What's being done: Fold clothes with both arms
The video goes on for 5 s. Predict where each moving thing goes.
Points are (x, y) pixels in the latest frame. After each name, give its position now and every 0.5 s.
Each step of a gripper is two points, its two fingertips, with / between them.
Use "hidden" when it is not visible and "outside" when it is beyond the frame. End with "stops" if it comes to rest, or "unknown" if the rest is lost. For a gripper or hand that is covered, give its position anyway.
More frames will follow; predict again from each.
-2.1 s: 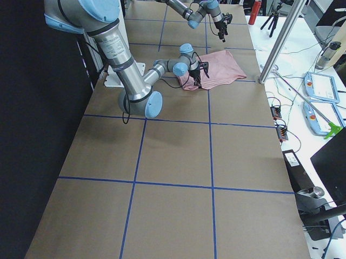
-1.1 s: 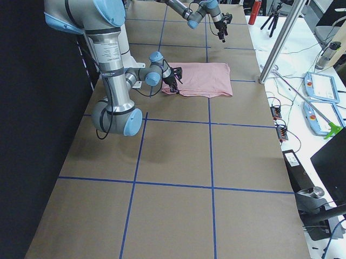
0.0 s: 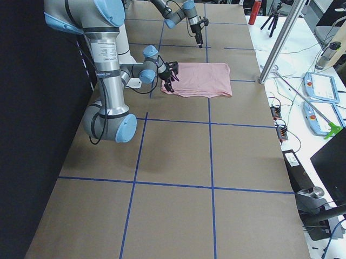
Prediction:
robot's left gripper: (202, 45)/(201, 49) (182, 52)/(183, 55) (178, 56)/(180, 58) (172, 59)/(175, 62) (164, 63)/(166, 65) stops
robot's right gripper: (174, 82)/(173, 92) (174, 82)/(173, 92) (174, 82)/(173, 92) (174, 82)/(173, 92) (174, 83)/(173, 93) (174, 82)/(173, 92) (174, 83)/(173, 93) (173, 83)/(173, 93) (171, 81)/(169, 90) (168, 79)/(165, 86) (169, 80)/(165, 86)

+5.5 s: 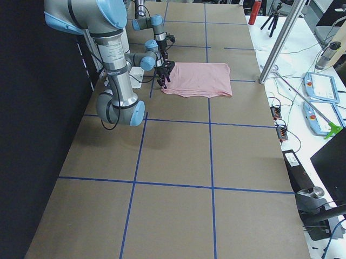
pink cloth: (198, 79) (198, 79) (198, 79) (198, 79) (192, 78) (179, 75) (179, 76) (181, 77) (184, 77) (185, 77) (187, 77)
robot's left gripper: (166, 64)/(166, 64) (166, 64)/(166, 64) (166, 64)/(166, 64) (166, 64)/(166, 64) (165, 58)/(165, 58) (156, 37)/(156, 37) (162, 40)/(162, 40) (180, 49)/(180, 49) (193, 55)/(193, 55) (204, 48)/(204, 51) (204, 43)/(203, 48)
robot's right gripper: (169, 83)/(166, 89) (169, 84)/(166, 90) (169, 83)/(167, 86) (169, 83)/(168, 84) (168, 78)/(168, 79) (158, 63)/(158, 63) (162, 65)/(162, 65) (182, 73)/(182, 74) (194, 80)/(194, 80) (203, 79)/(202, 83) (202, 71)/(201, 80)

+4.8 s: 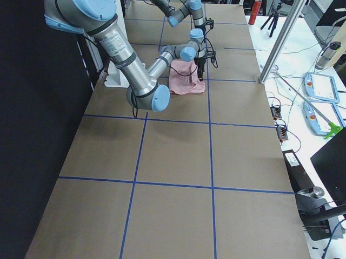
robot's left gripper: (204, 44)/(203, 50) (204, 38)/(202, 44) (206, 24)/(203, 30) (204, 10)/(201, 16) (201, 3)/(200, 9) outside outside stops
robot's right gripper: (203, 73)/(201, 81) (202, 71)/(202, 80) (207, 80)/(209, 90) (201, 118)/(205, 130) (194, 148)/(195, 164) (183, 165)/(182, 184) (180, 167)/(180, 186) stops

